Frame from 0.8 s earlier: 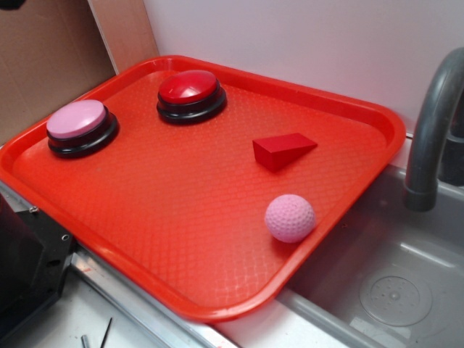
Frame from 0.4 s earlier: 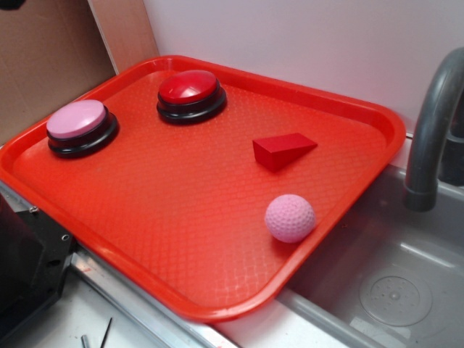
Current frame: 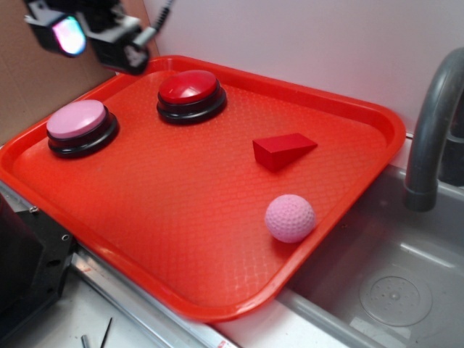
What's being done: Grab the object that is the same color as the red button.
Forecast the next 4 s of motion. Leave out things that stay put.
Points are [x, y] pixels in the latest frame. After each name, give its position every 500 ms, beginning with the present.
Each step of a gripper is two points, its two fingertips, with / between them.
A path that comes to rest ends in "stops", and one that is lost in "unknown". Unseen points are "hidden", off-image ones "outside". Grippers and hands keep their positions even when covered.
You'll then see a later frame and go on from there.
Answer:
red wedge block: [281, 151] [281, 151] [281, 152] [280, 156] [279, 159] [279, 160] [261, 133] [216, 85] [136, 21]
robot's right gripper: [83, 61]/[133, 75] [112, 71]/[164, 84] [203, 84]/[245, 108] [264, 126]/[301, 158] [274, 148]/[310, 180] [259, 156]/[292, 186] [263, 156]/[294, 182] [212, 89]/[246, 113] outside/[122, 1]

